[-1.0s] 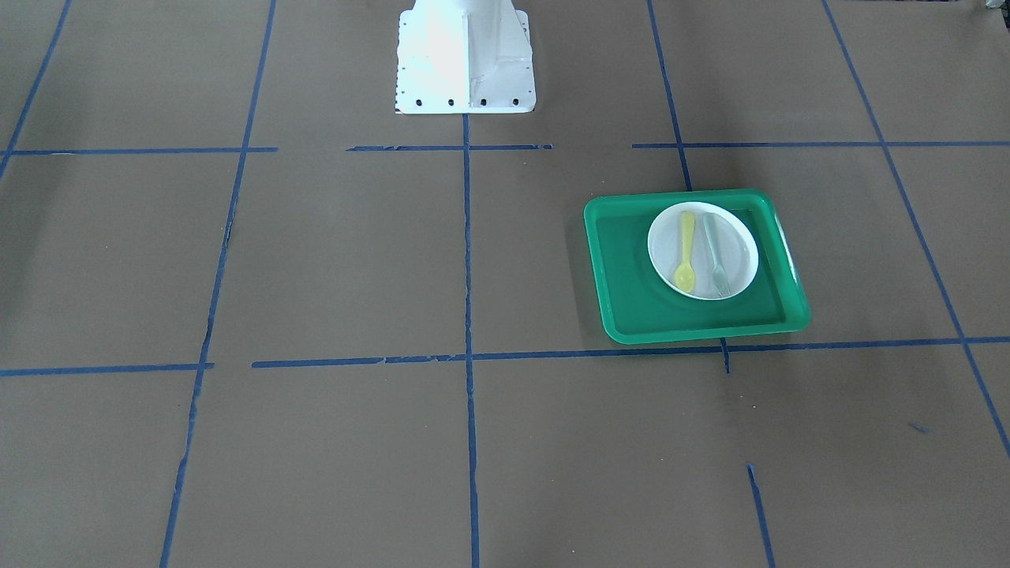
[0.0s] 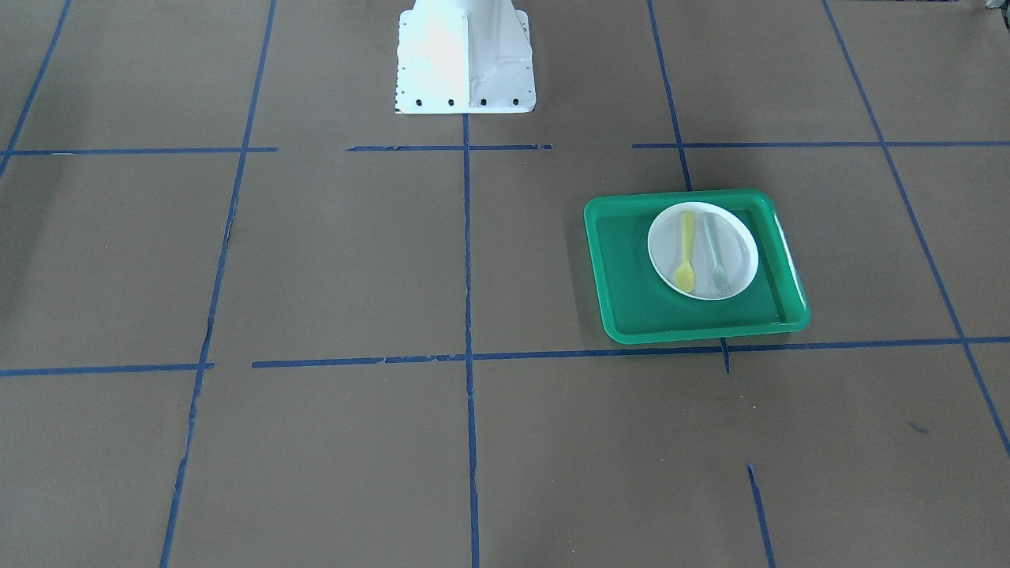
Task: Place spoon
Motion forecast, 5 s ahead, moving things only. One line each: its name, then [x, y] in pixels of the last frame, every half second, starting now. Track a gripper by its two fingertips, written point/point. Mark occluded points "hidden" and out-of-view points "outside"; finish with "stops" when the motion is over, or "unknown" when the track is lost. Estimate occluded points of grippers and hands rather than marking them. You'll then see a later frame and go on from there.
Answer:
robot's left gripper: outside [913, 217]/[850, 211] [773, 232]/[714, 230] [722, 251]/[671, 250] [708, 255]/[666, 254] [705, 262]/[667, 261] [703, 263]/[669, 263] [696, 265]/[673, 264] [692, 265]/[676, 264] [688, 263]/[680, 263] [697, 244]/[689, 243]

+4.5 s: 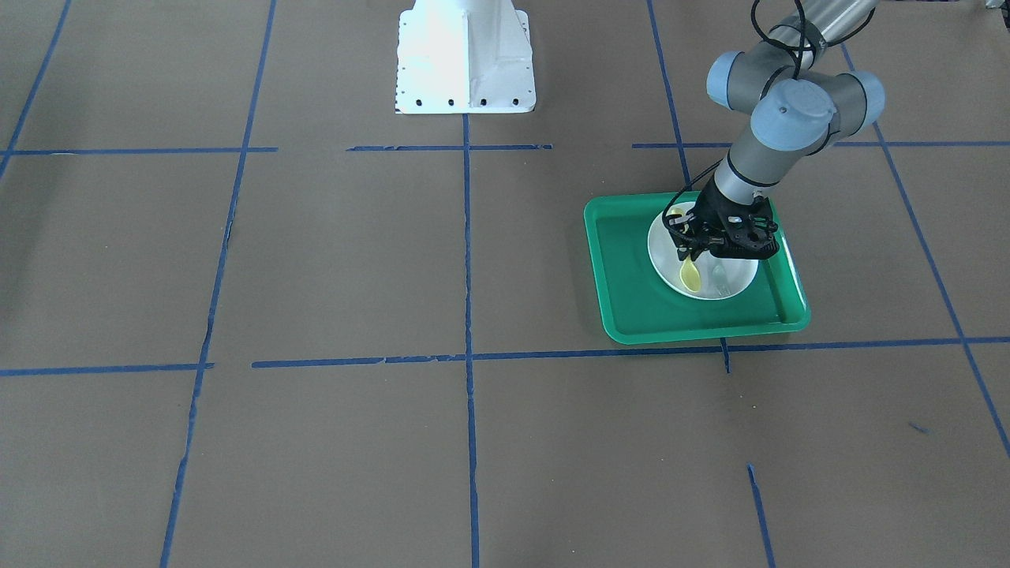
yellow plastic spoon: [685, 254] [672, 252] [659, 250] [647, 254] [636, 260] [628, 265] stops
robot's left gripper: [688, 262]/[680, 262] [697, 242]/[689, 242] [676, 245]/[667, 245] [638, 265]/[629, 265] [631, 272]/[623, 272] [641, 273]/[617, 273] [668, 253]/[613, 252] [784, 224]/[713, 218] [995, 230]/[914, 215] outside outside

